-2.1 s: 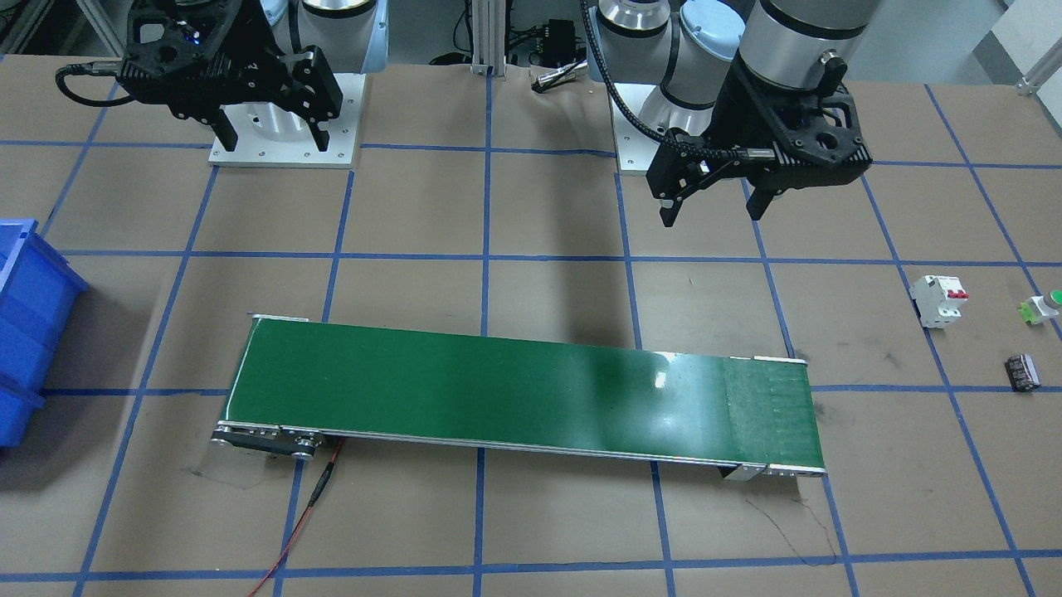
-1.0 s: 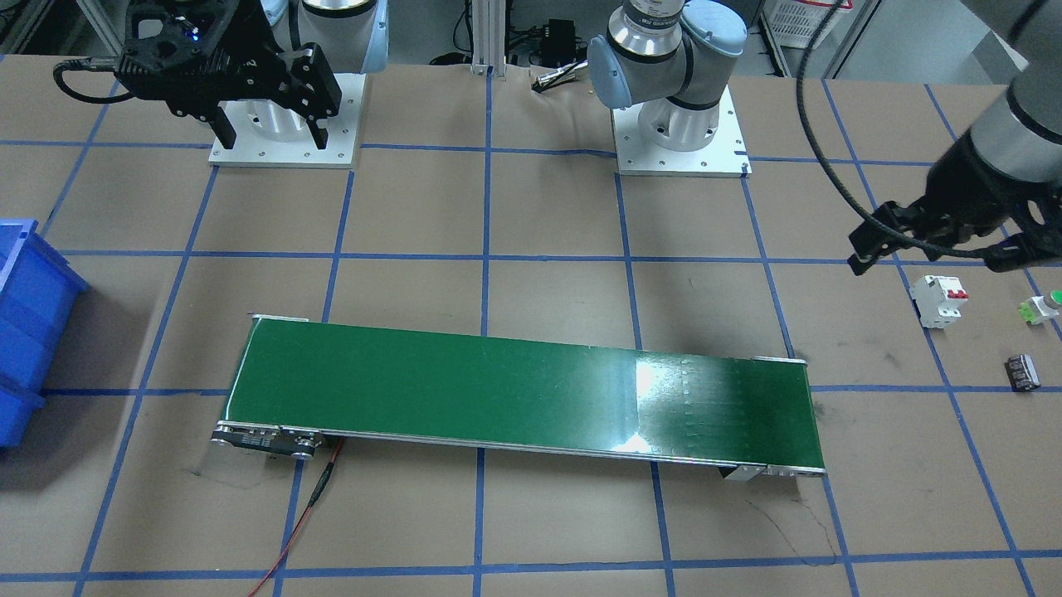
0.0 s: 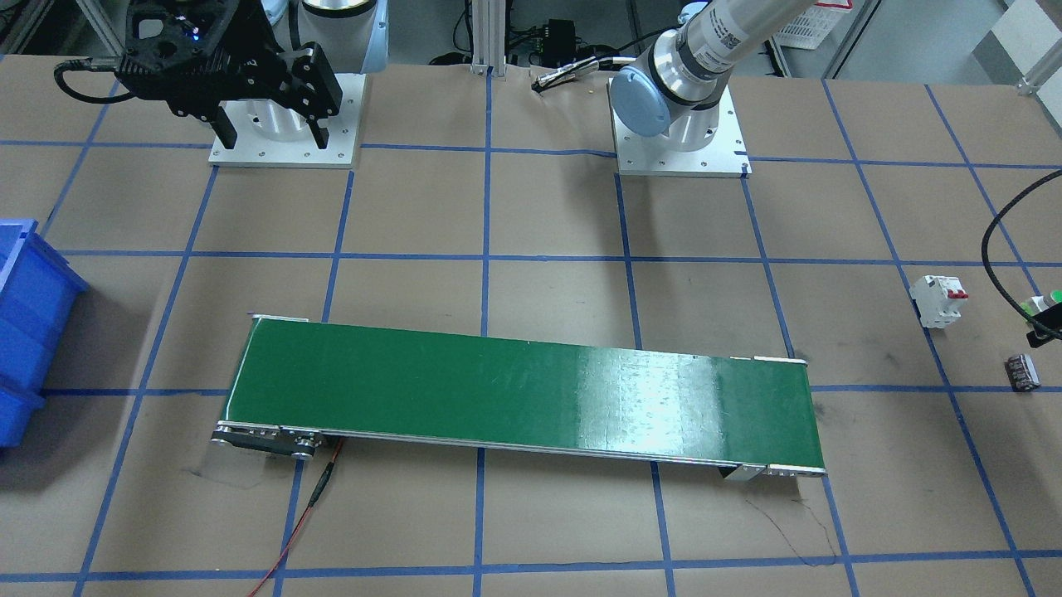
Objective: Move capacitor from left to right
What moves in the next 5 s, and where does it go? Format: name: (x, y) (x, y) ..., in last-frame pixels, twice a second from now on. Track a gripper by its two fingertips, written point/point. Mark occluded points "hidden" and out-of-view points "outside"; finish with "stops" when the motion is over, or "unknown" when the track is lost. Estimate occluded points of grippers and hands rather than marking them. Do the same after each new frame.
dark cylindrical capacitor: (1022, 373) (1022, 373) (1022, 373) (1022, 373) (1022, 373) (1022, 373) (1024, 365) (1028, 340) (959, 350) (875, 366) (800, 381)
robot's left gripper: outside/(1030, 342) outside/(1028, 355) (1060, 378)/(1004, 363) (1060, 387)/(1005, 372) (1055, 389)/(1006, 377) (1044, 384)/(1014, 379) (1035, 375)/(1017, 373) (1036, 349)/(1019, 347) (1032, 358)/(1010, 356) (893, 386)/(870, 383) (812, 393)/(792, 390)

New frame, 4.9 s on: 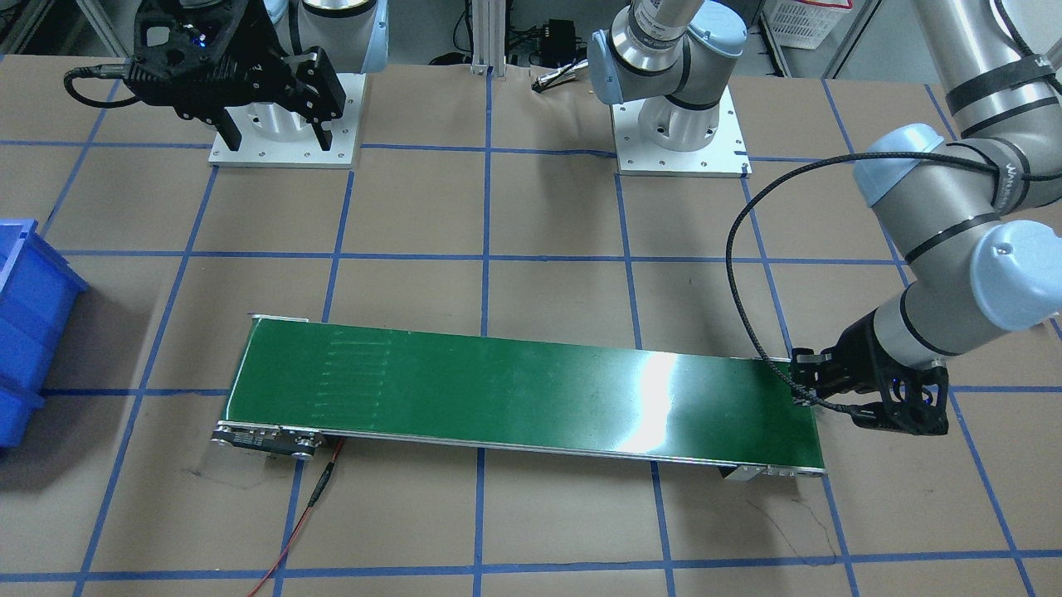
dark cylindrical capacitor: (803, 380) (780, 388) (756, 395) (733, 402) (707, 406) (673, 404) (640, 402) (607, 399) (575, 396) (542, 393) (510, 390)
robot's left gripper: (817, 390)/(797, 388) (782, 403)/(762, 401) (771, 411)/(751, 408) (762, 413)/(713, 409) (760, 315)/(693, 314) (755, 237)/(680, 236) (760, 223)/(684, 222) (764, 225)/(687, 224) stops
robot's right gripper: (325, 145)/(242, 145) (325, 145)/(242, 145) (325, 145)/(242, 145) (325, 145)/(242, 145) (323, 147)/(240, 146) (298, 182)/(216, 175) (306, 292)/(233, 285) (317, 343)/(257, 348) (322, 362)/(265, 373) (320, 361)/(263, 372) (323, 346)/(266, 355)

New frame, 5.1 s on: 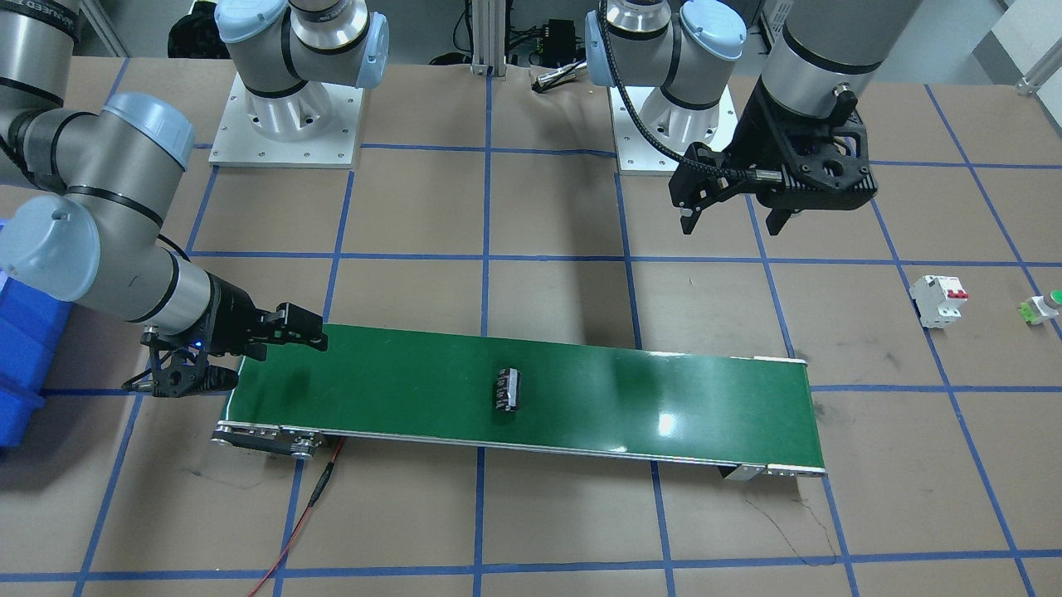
dark cylindrical capacitor: (506, 390) (478, 387) (449, 385) (417, 383) (384, 381) (351, 378) (318, 375) (298, 375) (217, 371) (124, 367) (66, 365)
robot's right gripper: (324, 343)/(268, 352) (327, 348)/(271, 359) (331, 352)/(276, 363) (330, 352)/(275, 363) (329, 352)/(275, 363) (334, 354)/(280, 364) (335, 357)/(284, 367) (326, 361)/(288, 368) (305, 364)/(285, 367) (215, 370)/(190, 374) outside

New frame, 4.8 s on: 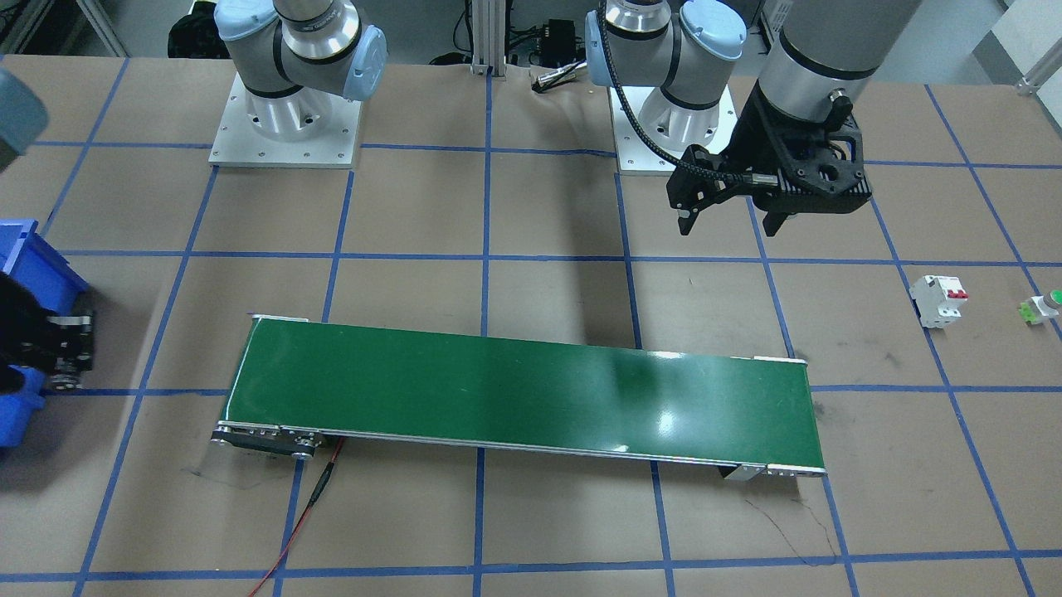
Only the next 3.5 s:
robot's right gripper: (71, 358)/(40, 364) outside outside outside (13, 282)/outside (193, 231)/(103, 249) (300, 195)/(216, 207) (318, 190)/(235, 202)

